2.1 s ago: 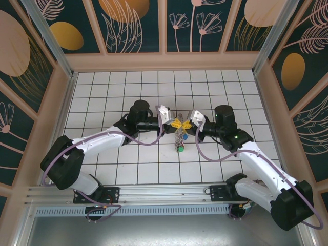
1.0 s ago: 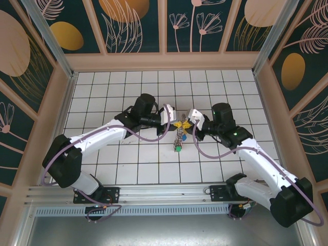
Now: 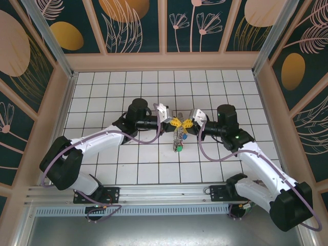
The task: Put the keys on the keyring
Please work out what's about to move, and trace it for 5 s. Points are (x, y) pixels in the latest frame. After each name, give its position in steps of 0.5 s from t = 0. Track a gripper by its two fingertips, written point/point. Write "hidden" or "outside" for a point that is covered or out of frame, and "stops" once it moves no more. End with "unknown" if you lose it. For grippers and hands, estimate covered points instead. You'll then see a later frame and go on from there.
robot's left gripper: (181, 124)/(181, 125) (183, 122)/(183, 126) (182, 124)/(182, 125) (182, 124)/(182, 124) (181, 121)/(181, 121) (181, 122)/(181, 122) (180, 123)/(180, 123) (180, 123)/(180, 123) (180, 123)/(180, 123) (180, 122)/(180, 123) (177, 117)/(178, 122)
robot's right gripper: (183, 125)/(183, 125) (183, 126)/(183, 126) (183, 126)/(183, 126) (183, 126)/(184, 124) (182, 124)/(184, 121) (188, 123)/(190, 120) (185, 123)/(186, 120) (184, 126)/(185, 123) (181, 127)/(182, 124) (181, 124)/(181, 124) (184, 125)/(184, 125)

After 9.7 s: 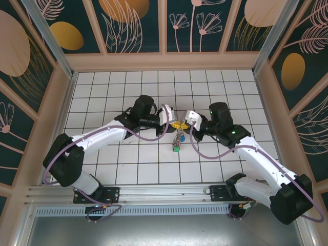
large metal keyring disc with tagged keys: (179, 134) (179, 133) (179, 133) (179, 133) (179, 133) (179, 134) (178, 134) (174, 129) (169, 125) (174, 129) (179, 133)
robot's left gripper: (179, 123)/(179, 126) (179, 125)/(179, 125) (179, 125)/(179, 125) (179, 124)/(179, 125) (179, 123)/(179, 126) (179, 127)/(179, 128) (180, 127)/(180, 128) (178, 124)/(178, 125) (166, 114)/(166, 115) (176, 126)/(176, 126) (188, 134)/(188, 135)
robot's right gripper: (182, 127)/(182, 126) (182, 126)/(182, 126) (182, 126)/(182, 125) (182, 125)/(182, 125) (181, 126)/(181, 126) (182, 128)/(182, 127) (181, 130)/(182, 128) (186, 125)/(188, 121) (196, 118)/(199, 115) (202, 114)/(206, 112) (218, 111)/(223, 110)

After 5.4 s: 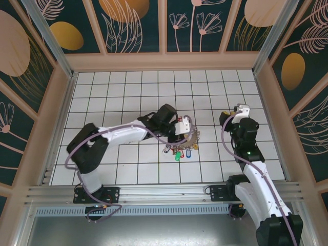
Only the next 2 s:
robot's left gripper: (188, 136)/(188, 139) (134, 103)/(150, 113) (88, 116)/(107, 113) (90, 116)/(109, 114) (95, 113)/(114, 114)
robot's right gripper: (224, 112)/(231, 112) (226, 113)/(239, 115) stops

